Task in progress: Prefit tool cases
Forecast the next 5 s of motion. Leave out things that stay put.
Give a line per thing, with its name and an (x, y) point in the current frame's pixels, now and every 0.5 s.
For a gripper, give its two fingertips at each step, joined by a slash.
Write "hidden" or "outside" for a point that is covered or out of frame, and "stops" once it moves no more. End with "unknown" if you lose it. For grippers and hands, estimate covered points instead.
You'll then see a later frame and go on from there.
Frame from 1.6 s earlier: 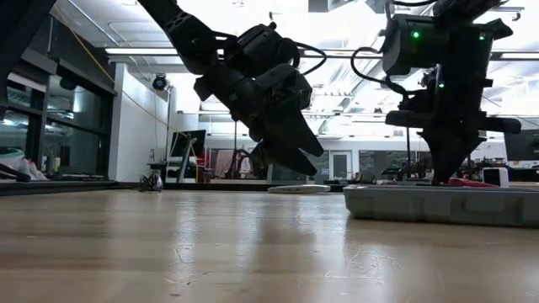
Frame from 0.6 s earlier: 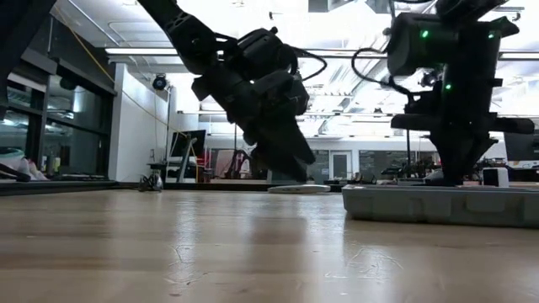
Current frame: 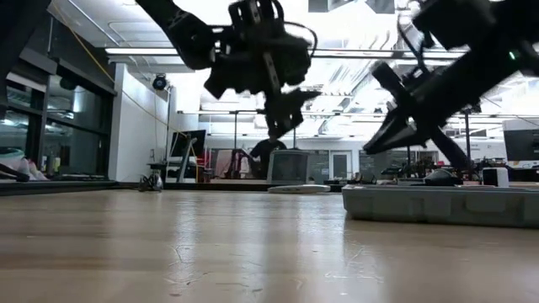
gray plastic tool case: (453, 205) (451, 205) (449, 206) (446, 206) (445, 206) (408, 206) (406, 206) stops
robot's left gripper: (320, 92)/(310, 46) (301, 100)/(296, 62) (301, 113)/(300, 81) (308, 162)/(314, 138) (289, 199)/(292, 175) (268, 211)/(265, 184) (264, 171)/(264, 152) (283, 176)/(286, 174) (287, 190)/(291, 192) stops
robot's right gripper: (365, 151)/(365, 151) (362, 122)/(362, 122) (369, 139)/(369, 139) (462, 149)/(462, 149) (514, 207)/(514, 207) (438, 197)/(438, 197) (403, 150)/(403, 150) (326, 166)/(326, 166) (307, 185)/(307, 185) (322, 195)/(322, 195) (315, 172)/(315, 172)

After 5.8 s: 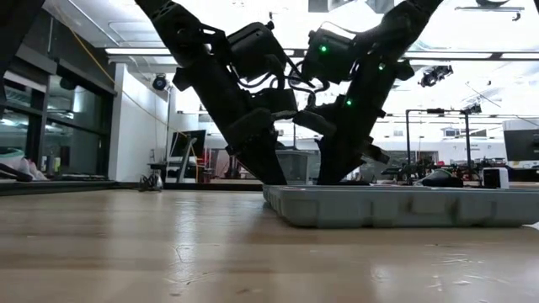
gray plastic tool case: (398, 205) (400, 205) (401, 205) (396, 205) (389, 205) (386, 205) (384, 205) (384, 205) (384, 205) (384, 205) (324, 195)
robot's left gripper: (284, 194)/(288, 195) (288, 191)/(293, 191) (279, 117)/(281, 98) (260, 109)/(262, 88) (260, 110)/(262, 89) (251, 122)/(253, 102) (252, 125)/(256, 106) (293, 156)/(297, 138) (295, 185)/(298, 166) (306, 186)/(308, 176) (275, 181)/(275, 180)
robot's right gripper: (320, 192)/(320, 192) (321, 181)/(321, 181) (262, 121)/(262, 121) (257, 116)/(257, 116) (245, 122)/(245, 122) (235, 151)/(235, 151) (272, 89)/(272, 89) (379, 118)/(379, 118) (408, 120)/(408, 120) (422, 118)/(422, 118) (420, 117)/(420, 117)

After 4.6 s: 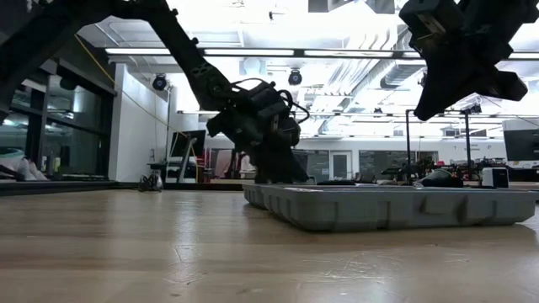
gray plastic tool case: (384, 205) (309, 193) (271, 186) (262, 184) (258, 182) (257, 177) (251, 176) (245, 175) (244, 172) (246, 170) (249, 172)
robot's left gripper: (306, 184)/(307, 180) (264, 174)/(265, 174) (229, 151)/(229, 151) (221, 157)/(221, 157) (224, 137)/(224, 137) (229, 128)/(229, 128) (229, 123)/(229, 123) (234, 121)/(234, 121) (235, 118)/(235, 118) (237, 114)/(237, 114) (240, 112)/(240, 112)
robot's right gripper: (422, 118)/(422, 118) (419, 117)/(419, 117) (386, 170)/(386, 170) (352, 188)/(352, 188) (348, 195)/(348, 195) (339, 194)/(339, 194) (331, 191)/(331, 191) (350, 136)/(350, 136) (375, 196)/(375, 196) (328, 182)/(328, 182) (308, 183)/(308, 183)

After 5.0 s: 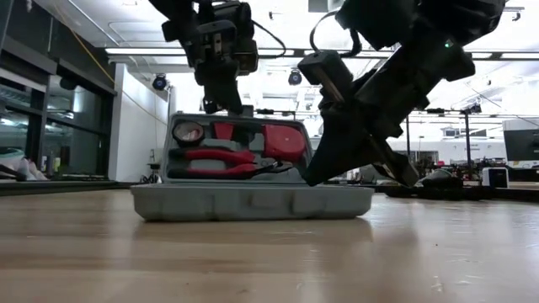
gray plastic tool case: (249, 172) (258, 181) (267, 189) (277, 200) (278, 204) stops
robot's left gripper: (240, 112)/(240, 112) (247, 112)/(247, 112) (247, 134)/(247, 134) (248, 175)/(248, 175) (253, 179)/(254, 175) (250, 177)/(252, 169) (250, 178)/(252, 172) (250, 178)/(251, 171) stops
robot's right gripper: (308, 183)/(308, 183) (302, 180)/(302, 180) (325, 164)/(325, 164) (356, 181)/(356, 181) (367, 190)/(367, 190) (371, 192)/(371, 192) (373, 194)/(373, 194) stops

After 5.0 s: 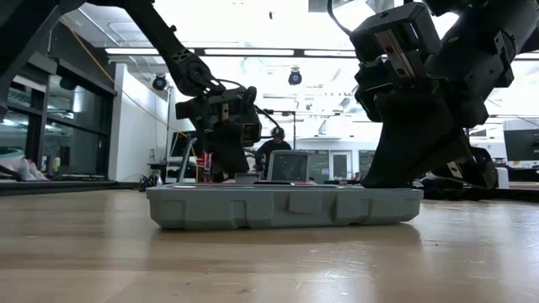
gray plastic tool case: (281, 205) (282, 205) (274, 200) (277, 197) (273, 202) (272, 204) (272, 204) (272, 204) (272, 203) (274, 198) (275, 187)
robot's left gripper: (247, 178)/(247, 171) (247, 179)/(247, 179) (243, 172)/(243, 172) (247, 147)/(247, 147) (255, 142)/(255, 142) (256, 147)/(256, 147) (240, 184)/(244, 170) (231, 188)/(236, 174) (236, 186)/(236, 184) (237, 167)/(237, 167) (243, 152)/(243, 152)
robot's right gripper: (373, 196)/(373, 196) (372, 195)/(372, 195) (491, 208)/(491, 208) (414, 207)/(414, 207) (394, 205)/(394, 205) (414, 205)/(414, 205) (410, 206)/(410, 206) (412, 207)/(412, 207) (410, 205)/(410, 205) (389, 189)/(389, 189) (342, 207)/(342, 207)

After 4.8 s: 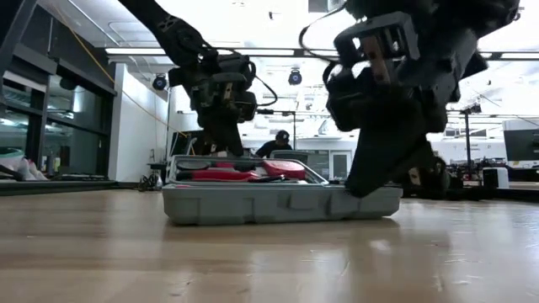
gray plastic tool case: (277, 192) (272, 180) (266, 174) (259, 177) (251, 180) (248, 183) (253, 184) (270, 186) stops
robot's left gripper: (241, 156)/(241, 156) (249, 134)/(249, 134) (262, 111)/(262, 111) (262, 138)/(263, 136) (244, 165)/(250, 153) (237, 114)/(244, 106) (210, 169)/(214, 166) (246, 178)/(249, 174) (257, 71)/(258, 63) (194, 19)/(193, 12) (137, 95)/(138, 87)
robot's right gripper: (357, 194)/(357, 194) (332, 208)/(332, 208) (323, 208)/(323, 208) (301, 204)/(301, 204) (313, 201)/(313, 201) (296, 114)/(296, 114) (305, 167)/(305, 167) (331, 178)/(331, 178) (305, 68)/(305, 68) (355, 0)/(355, 0) (406, 71)/(406, 71)

